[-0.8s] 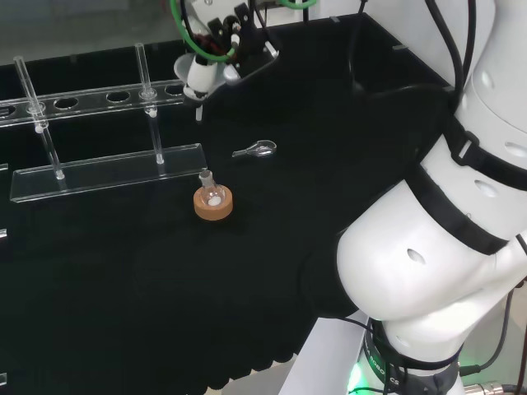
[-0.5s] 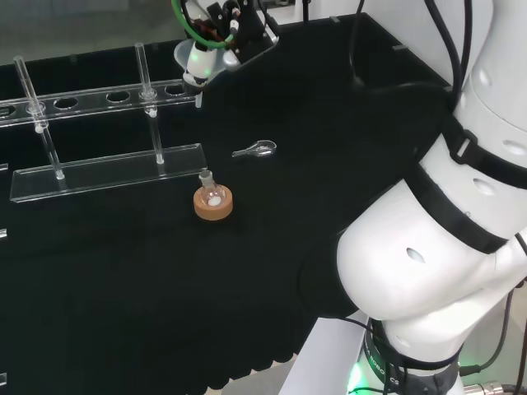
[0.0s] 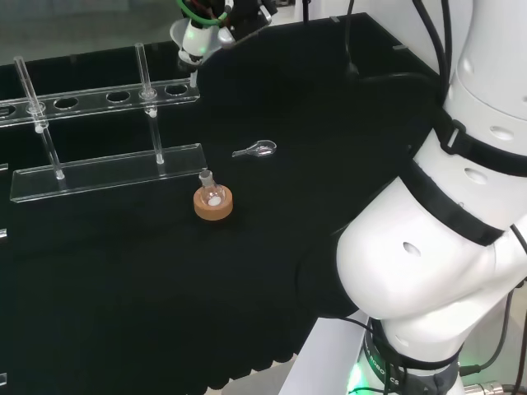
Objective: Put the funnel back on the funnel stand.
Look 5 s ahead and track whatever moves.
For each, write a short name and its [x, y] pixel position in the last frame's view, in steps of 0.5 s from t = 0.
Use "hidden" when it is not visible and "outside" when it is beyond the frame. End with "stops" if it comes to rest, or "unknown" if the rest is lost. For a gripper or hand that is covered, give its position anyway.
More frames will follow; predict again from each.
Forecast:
translucent plastic funnel: [194, 47] [186, 31] [179, 41] [180, 43] [181, 45] [181, 50] [180, 59] [178, 69] [177, 75] [175, 81] [175, 84]
robot's hand: [190, 48] [183, 32] [174, 40] [176, 49] [175, 47] [175, 49] [175, 59] [172, 70] [171, 76] [166, 76] [161, 66]

